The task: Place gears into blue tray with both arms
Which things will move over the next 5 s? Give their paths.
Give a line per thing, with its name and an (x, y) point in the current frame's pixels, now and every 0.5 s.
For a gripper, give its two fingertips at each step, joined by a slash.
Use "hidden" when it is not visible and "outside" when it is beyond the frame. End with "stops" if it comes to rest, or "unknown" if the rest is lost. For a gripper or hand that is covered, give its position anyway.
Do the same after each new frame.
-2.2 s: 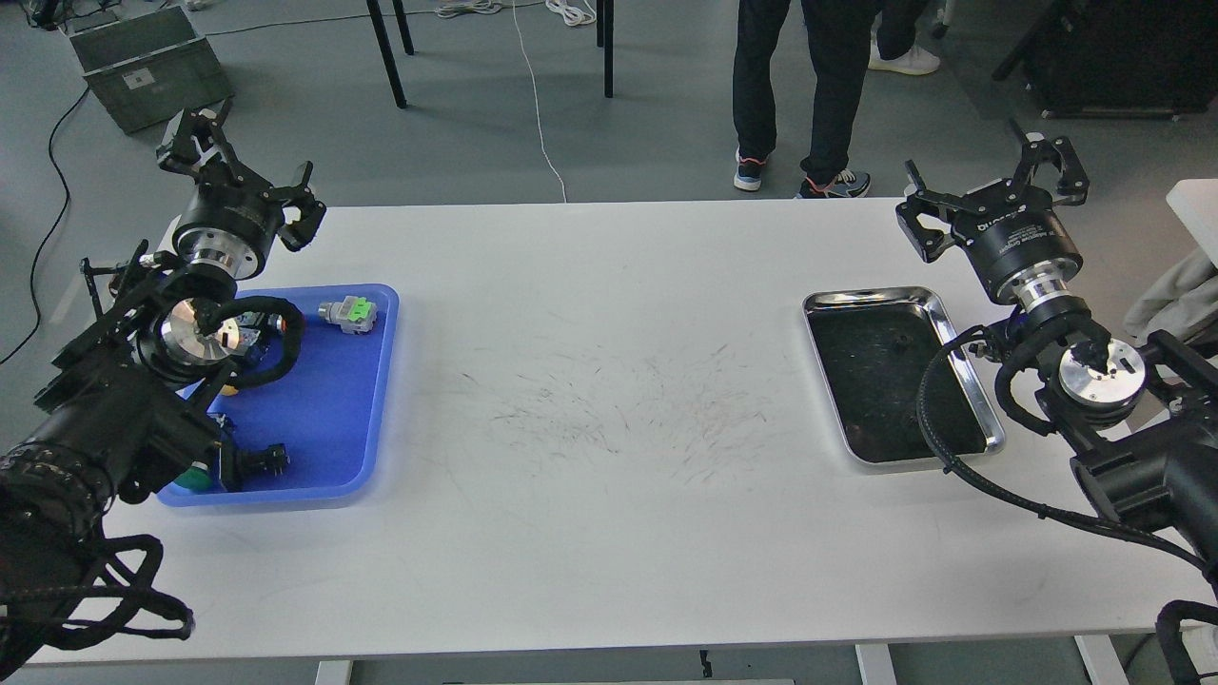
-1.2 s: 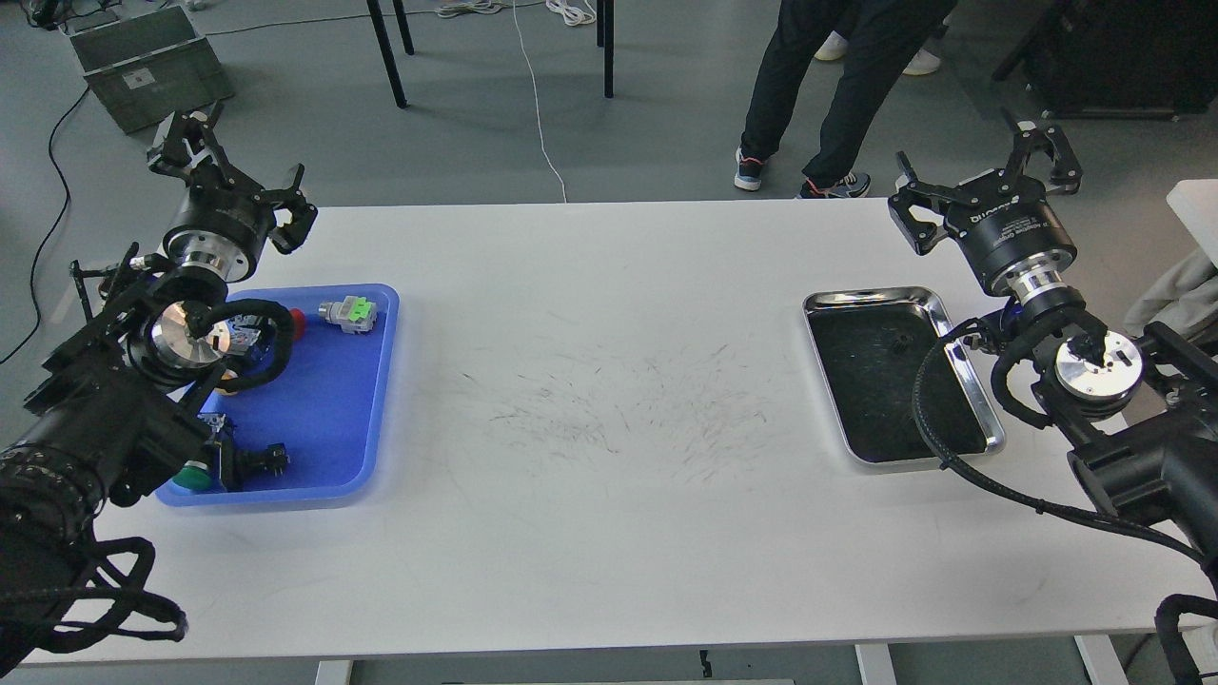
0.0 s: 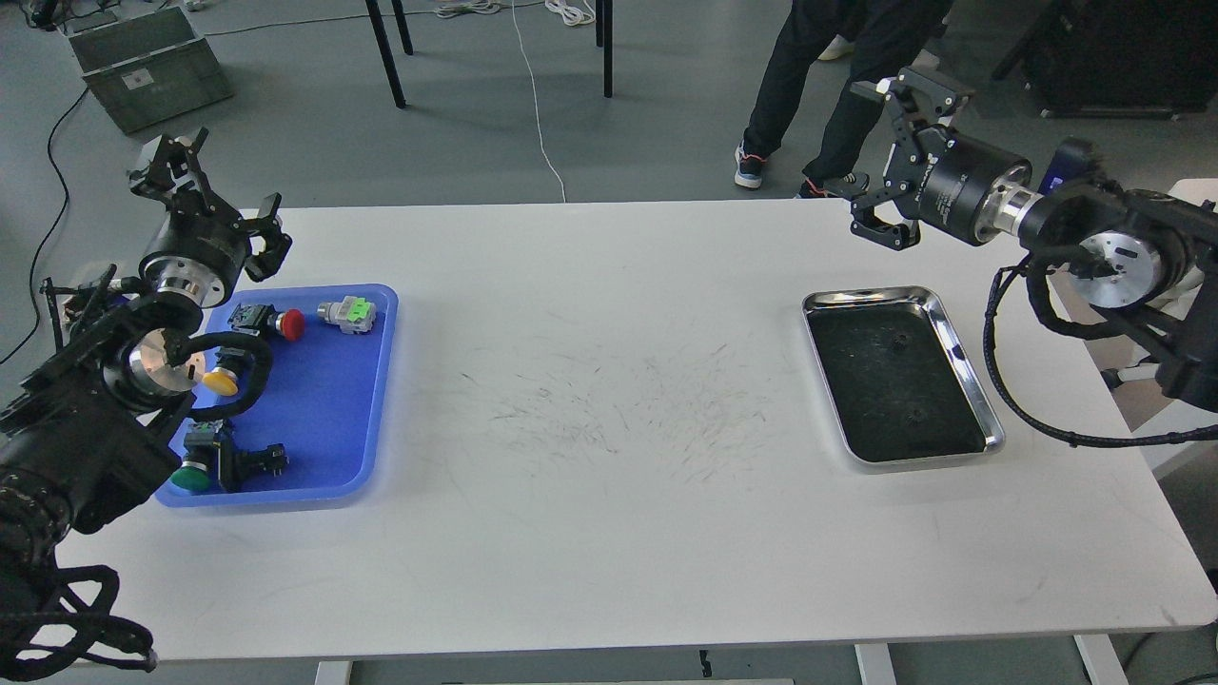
small black gear: (896, 341) (896, 341) hidden hidden hidden hidden (880, 335) (746, 307) (603, 280) (558, 373) (559, 417)
robot's left gripper: (205, 138)/(274, 195) (179, 130)/(255, 184) (183, 136)/(258, 189) (210, 141)/(283, 194) stops
robot's right gripper: (854, 96)/(833, 184) (854, 278)/(923, 299) (886, 316)/(960, 322) (883, 329)/(955, 335) (873, 337)/(940, 343) (893, 346)/(924, 348) (905, 335)/(907, 335) (698, 199)/(699, 199) (583, 248)/(586, 248) (551, 389)/(555, 390) (536, 403)/(584, 418)

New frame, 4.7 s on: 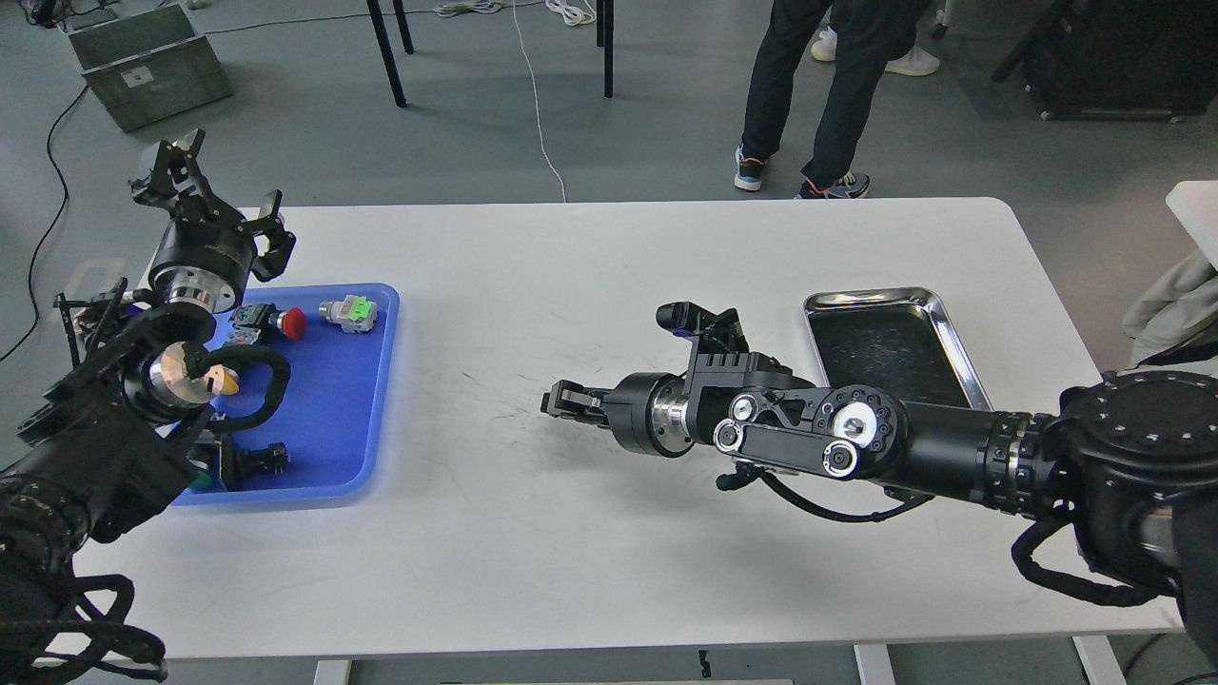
small black gear: (554, 407) (565, 426) (564, 430) (563, 430) (563, 430) (563, 430) (563, 430) (563, 430) (502, 302) (410, 324) (317, 350)
robot's left gripper: (203, 139)/(276, 192) (204, 139)/(276, 193) (177, 134)/(254, 187) (294, 35)/(356, 111) (554, 271)/(521, 290) (596, 442)/(549, 397) (589, 440)/(550, 405) (574, 432)/(568, 427) (508, 291)/(501, 287) (342, 289)/(335, 288) (310, 347)/(301, 346)
robot's right gripper: (548, 404)/(563, 409) (537, 387)/(591, 406) (565, 252)/(613, 291) (713, 54)/(701, 136) (1015, 128)/(957, 197) (1007, 197)/(952, 262) (992, 201)/(937, 265) stops

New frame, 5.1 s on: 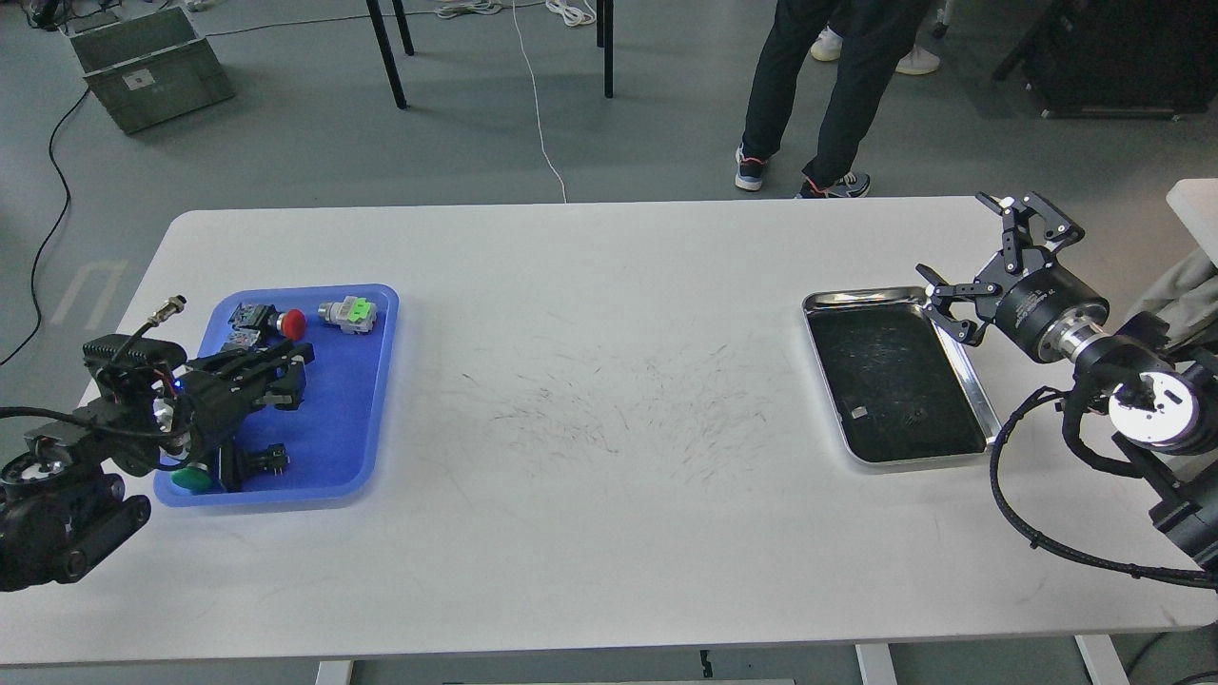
small black gear: (915, 415) (915, 415) (915, 415) (915, 415) (915, 415) (915, 415) (915, 415) (915, 415) (915, 415) (914, 393) (785, 208)
robot's left gripper: (312, 348)/(301, 346) (332, 358)/(277, 348) (285, 207)/(230, 226) (215, 91)/(253, 163) (288, 130)/(342, 195) (283, 130)/(337, 194) (284, 134)/(338, 198) (282, 132)/(336, 196) (281, 130)/(336, 194) (277, 126)/(333, 190) (274, 121)/(330, 186)
robot's right gripper: (985, 200)/(929, 264) (985, 201)/(929, 265) (977, 182)/(920, 248) (906, 97)/(879, 183) (873, 278)/(933, 303) (899, 395)/(966, 401) (895, 413)/(960, 416) (900, 422)/(942, 423) (918, 423)/(934, 423) (921, 406)/(922, 406) (797, 208)/(799, 209)

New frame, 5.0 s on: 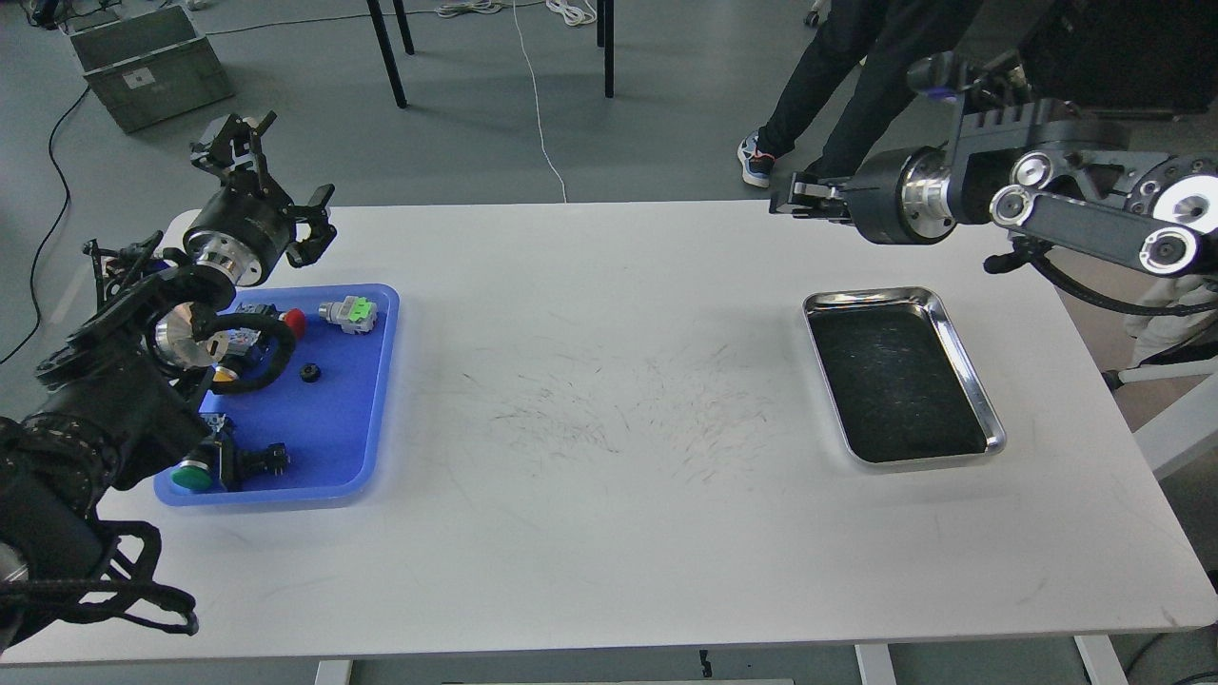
small black gear: (780, 202) (562, 253) (577, 297) (558, 369) (561, 409) (559, 419) (556, 420) (554, 422) (554, 422) (554, 422) hidden
robot's left gripper: (274, 121)/(330, 185) (272, 119)/(328, 184) (270, 113)/(327, 178) (268, 111)/(326, 176) (268, 110)/(326, 174) (262, 108)/(320, 173) (252, 100)/(310, 166) (313, 71)/(362, 143) (418, 114)/(412, 183) (533, 304)/(486, 313) (595, 406)/(546, 362)
robot's right gripper: (791, 207)/(792, 207) (573, 250)/(575, 251) (586, 301)/(587, 301) (563, 377)/(566, 378) (555, 408)/(578, 415) (542, 396)/(596, 414) (549, 204)/(589, 259) outside/(877, 74) (1036, 128)/(950, 185) (1057, 160)/(967, 211) (1047, 162)/(960, 215)

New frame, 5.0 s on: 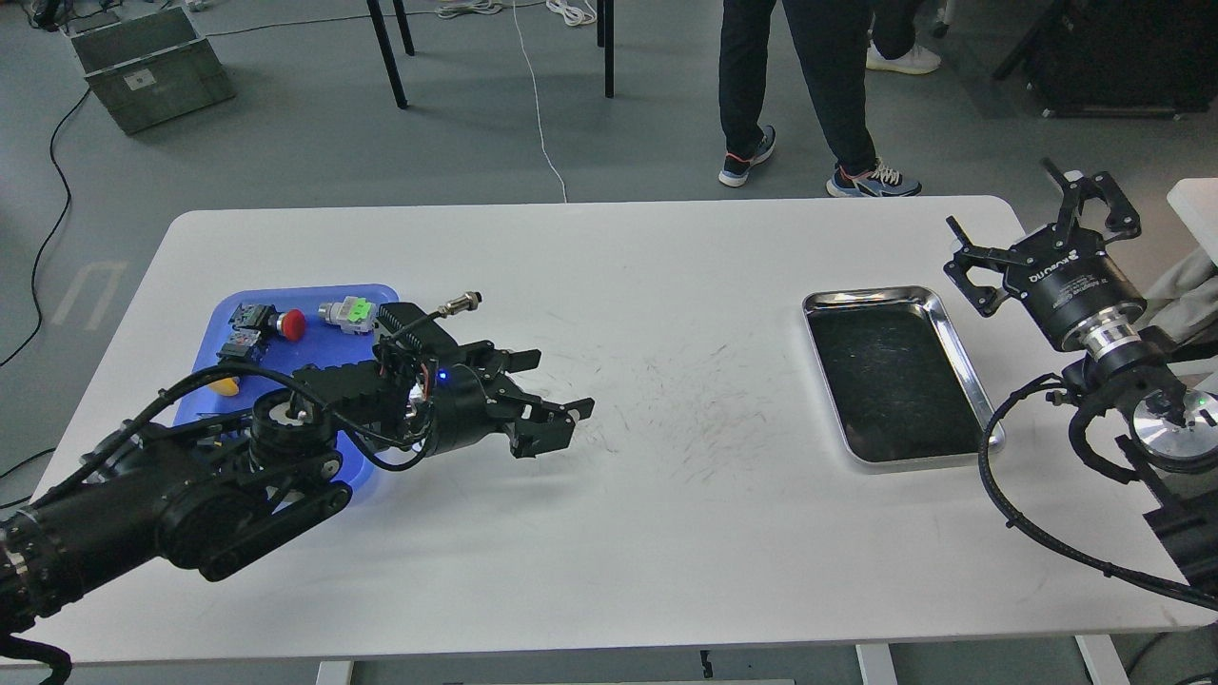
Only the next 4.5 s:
small black gear: hidden (554, 422) (554, 422) (488, 390) (357, 329) (293, 384) (291, 414) (289, 426) stops
robot's left gripper: (595, 407)/(547, 362) (587, 439)/(545, 394) (576, 431)/(561, 415) (547, 408)/(543, 404) (357, 284)/(351, 281) (301, 380)/(294, 378) (314, 408)/(280, 400) (310, 330)/(244, 318) outside/(211, 37) (314, 89)/(358, 160)
robot's right gripper: (1047, 160)/(960, 214) (1033, 149)/(948, 205) (1028, 142)/(942, 199) (1024, 138)/(939, 196) (1031, 127)/(944, 186) (1013, 140)/(930, 199) (997, 144)/(917, 205) (995, 142)/(914, 203) (1020, 95)/(929, 160) (1028, 85)/(935, 148)

